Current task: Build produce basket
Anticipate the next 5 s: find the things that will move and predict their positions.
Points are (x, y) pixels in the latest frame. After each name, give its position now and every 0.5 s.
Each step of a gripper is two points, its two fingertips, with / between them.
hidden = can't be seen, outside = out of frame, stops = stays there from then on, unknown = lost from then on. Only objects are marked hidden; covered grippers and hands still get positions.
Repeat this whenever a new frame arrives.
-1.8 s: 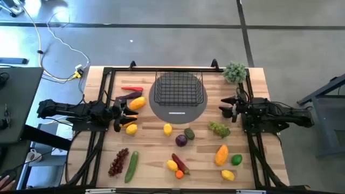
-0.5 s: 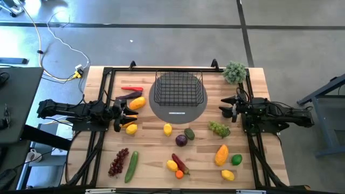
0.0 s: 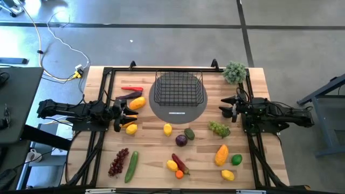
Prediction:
robot's left gripper: (139, 114)/(138, 119) (139, 114)/(138, 119) (139, 114)/(138, 119) (139, 112)/(138, 117) (136, 104)/(137, 108) (136, 100)/(139, 104) (134, 98)/(138, 102) (130, 96)/(137, 105) (131, 99)/(137, 109) (133, 100)/(139, 110) (135, 102)/(139, 109)

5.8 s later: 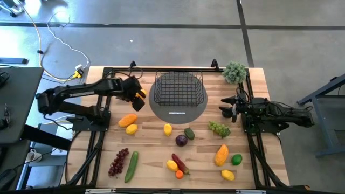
orange mango: (139, 95) (148, 89) (157, 83) (165, 79) (169, 84) (171, 88) stops
robot's left gripper: (137, 97)/(141, 101) (145, 86)/(148, 91) (154, 76)/(157, 82) (163, 79)/(167, 84) (165, 84)/(169, 90) (163, 83)/(169, 90) (170, 80)/(173, 89) (170, 88)/(172, 97) (170, 103)/(174, 112) (166, 119)/(171, 127) (158, 131)/(165, 140)

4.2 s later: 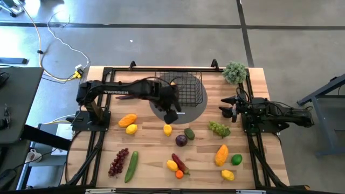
robot's left gripper: (170, 109)/(174, 118) (162, 124)/(168, 133) (155, 131)/(162, 140) (150, 126)/(157, 134) (148, 122)/(155, 130) stops
robot's right gripper: (219, 107)/(220, 101) (219, 106)/(220, 102) (220, 102)/(220, 99) (224, 103)/(223, 98) (227, 120)/(224, 112) (228, 134)/(223, 125) (228, 148)/(222, 140) (228, 155)/(221, 147) (226, 155)/(220, 148) (225, 157)/(219, 150) (222, 155)/(218, 150)

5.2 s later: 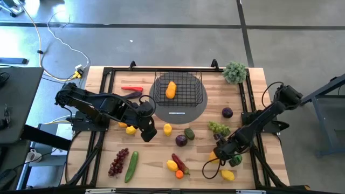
orange mango: (217, 153) (209, 148) (194, 131) (185, 108) (181, 86) (179, 82) (178, 85) (181, 87) (186, 90) stops
robot's left gripper: (149, 121)/(156, 130) (150, 115)/(157, 124) (149, 108)/(157, 116) (143, 99)/(152, 107) (141, 91)/(151, 97) (139, 95)/(147, 103) (131, 103)/(138, 110) (131, 103)/(137, 111) (134, 105)/(138, 114) (131, 98)/(135, 107) (124, 100)/(130, 108)
robot's right gripper: (221, 155)/(218, 150) (213, 150)/(211, 145) (197, 133)/(196, 127) (188, 110)/(188, 105) (183, 88)/(184, 82) (179, 87)/(181, 83) (177, 90)/(179, 87) (177, 90)/(181, 85) (177, 91)/(182, 85) (179, 87)/(184, 81) (180, 86)/(185, 81)

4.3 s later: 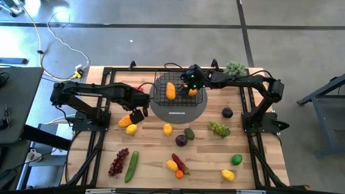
yellow lemon: (132, 129) (132, 129) (132, 129) (132, 129) (132, 129) (132, 129) hidden hidden (140, 126) (149, 110) (159, 93)
robot's left gripper: (132, 103)/(136, 112) (125, 97)/(131, 106) (126, 106)/(131, 114) (125, 115)/(129, 123) (129, 122)/(132, 130) (129, 124)/(133, 132) (129, 126)/(133, 133) (129, 128)/(132, 134) (134, 129)/(137, 134) (149, 111)/(152, 115) (159, 90)/(162, 94)
robot's right gripper: (178, 88)/(183, 82) (180, 87)/(184, 81) (180, 87)/(185, 81) (180, 87)/(185, 81) (180, 87)/(185, 81) (180, 87)/(185, 81) (181, 87)/(185, 81) (181, 87)/(185, 81) (182, 86)/(187, 80) (188, 83)/(193, 78) (190, 82)/(196, 76)

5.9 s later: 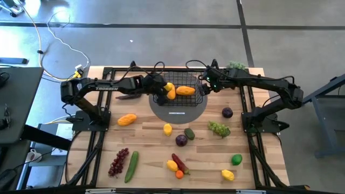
yellow lemon: (168, 87) (166, 92) (165, 97) (163, 100) stops
dark purple plum: (227, 113) (227, 113) (227, 113) (227, 113) (227, 113) (227, 113) (227, 113) (225, 110) (220, 103) (207, 82) (196, 75)
robot's left gripper: (165, 87)/(168, 91) (164, 87)/(167, 94) (162, 85)/(166, 93) (166, 84)/(168, 93) (166, 83)/(169, 91) (166, 83)/(170, 91) (166, 83)/(170, 91) (166, 83)/(169, 92) (158, 79)/(162, 88) (151, 86)/(154, 95) (145, 92)/(147, 101)
robot's right gripper: (205, 90)/(212, 87) (210, 97)/(218, 94) (215, 101)/(223, 98) (223, 107)/(230, 102) (225, 113)/(232, 108) (224, 113)/(232, 110) (224, 113)/(232, 111) (225, 115)/(230, 114) (217, 104)/(222, 103) (204, 79)/(209, 77) (188, 83)/(192, 80)

